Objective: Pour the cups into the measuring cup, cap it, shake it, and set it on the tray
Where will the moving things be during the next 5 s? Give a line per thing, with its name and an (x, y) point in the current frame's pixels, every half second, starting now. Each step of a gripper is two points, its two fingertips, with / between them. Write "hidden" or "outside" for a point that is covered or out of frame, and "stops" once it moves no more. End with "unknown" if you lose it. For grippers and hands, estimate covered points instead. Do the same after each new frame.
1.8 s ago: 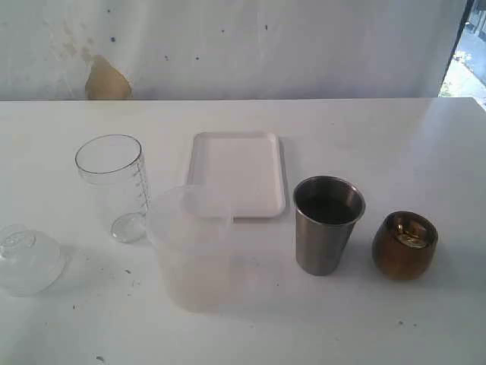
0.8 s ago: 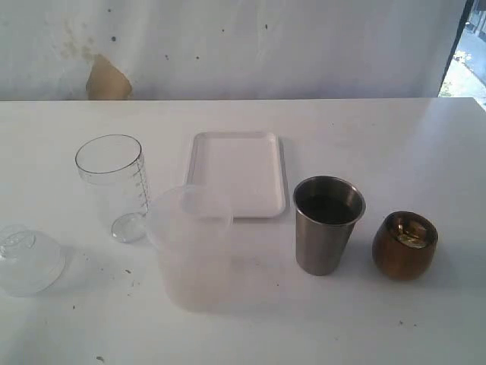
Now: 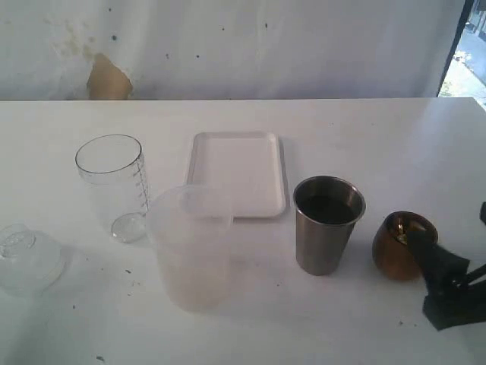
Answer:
brown wooden cup: (404, 246) (404, 246) (404, 246) (404, 246) (402, 243) (400, 240) (399, 238) (399, 237) (400, 224) (406, 195) (412, 167)
gold coins: (409, 235) (409, 235) (409, 235) (409, 235) (407, 232) (405, 230) (404, 228) (403, 227) (405, 214) (414, 187) (423, 159)
robot's right gripper: (415, 230)/(484, 206) (394, 242)/(454, 228) (379, 234)/(434, 221) (372, 236)/(426, 225) (365, 245)/(415, 234) (362, 249)/(411, 238) (360, 242)/(409, 232) (360, 242)/(409, 232) (361, 241)/(407, 232) (363, 226)/(410, 216) (378, 186)/(429, 178)

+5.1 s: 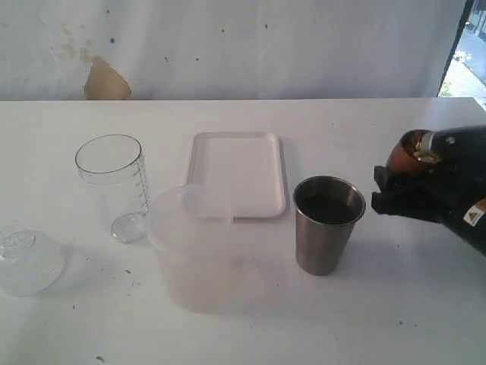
brown wooden cup: (413, 161) (351, 105) (288, 49) (228, 24) (182, 52) (162, 77) (155, 81) (147, 79) (148, 78) (150, 78) (151, 86)
gold coins: (425, 154) (359, 96) (293, 38) (231, 12) (186, 39) (165, 62) (154, 68) (140, 71) hidden hidden hidden
robot's right gripper: (379, 172)/(431, 164) (372, 83)/(428, 75) (275, 47)/(325, 34) (196, 59)/(242, 44) (155, 77)/(200, 58) (139, 96)/(183, 72) (132, 96)/(172, 64) (133, 102)/(162, 59) (142, 105)/(162, 57) (150, 107)/(163, 57) (148, 120)/(158, 69)

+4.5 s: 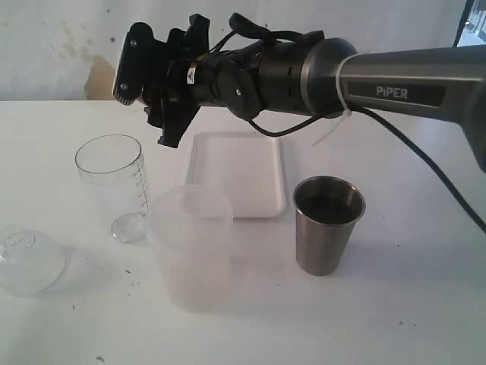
brown wooden cup: (150, 78) (151, 86) (151, 94) (150, 99) (145, 98) (134, 98) (131, 95) (129, 91) (123, 87) (119, 87) (116, 87)
robot's right gripper: (150, 107)/(163, 57) (148, 120)/(158, 69) (150, 126)/(156, 75) (150, 125)/(151, 73) (145, 125)/(147, 72) (135, 123)/(135, 69) (137, 122)/(132, 69) (135, 117)/(128, 63) (134, 110)/(124, 56) (135, 110)/(122, 57) (138, 109)/(119, 58)

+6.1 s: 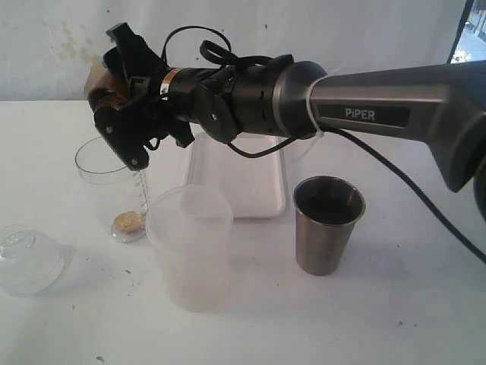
brown wooden cup: (111, 89) (111, 89) (111, 89) (110, 92) (109, 96) (105, 104) (104, 110) (104, 112) (101, 120) (101, 119) (91, 84)
robot's right gripper: (140, 107)/(110, 61) (139, 105)/(109, 60) (141, 104)/(107, 61) (138, 104)/(102, 62) (139, 103)/(101, 64) (126, 102)/(82, 67) (129, 102)/(81, 73) (129, 101)/(80, 73) (127, 107)/(78, 83) (127, 108)/(77, 86) (117, 88)/(80, 45)

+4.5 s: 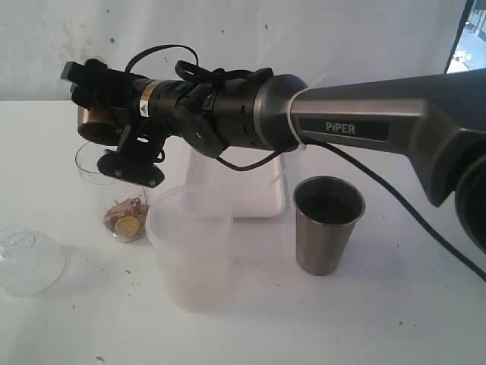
brown wooden cup: (101, 119) (91, 84) (112, 56) (180, 40) (248, 24) (300, 67) (352, 111) (372, 136) (368, 143) (371, 149) (371, 150)
robot's right gripper: (127, 108)/(77, 86) (117, 88)/(80, 45) (95, 63)/outside (134, 37)/outside (235, 56)/(279, 19) (359, 88)/(409, 73) (349, 129)/(389, 123) (350, 142)/(387, 134) (343, 153)/(378, 143) (339, 160)/(386, 149) (343, 147)/(392, 135)

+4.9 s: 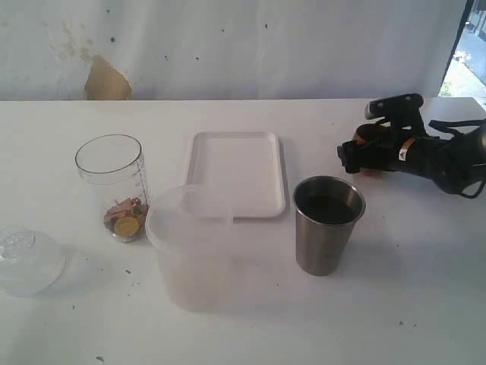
robot's right gripper: (342, 151)/(391, 140) (346, 125)/(398, 114) (374, 52)/(387, 49) (403, 44)/(403, 44) (365, 48)/(452, 38) (312, 120)/(394, 88) (308, 174)/(385, 139) (296, 211)/(369, 174) (300, 233)/(371, 195) (296, 232)/(363, 196) (299, 233)/(366, 197)

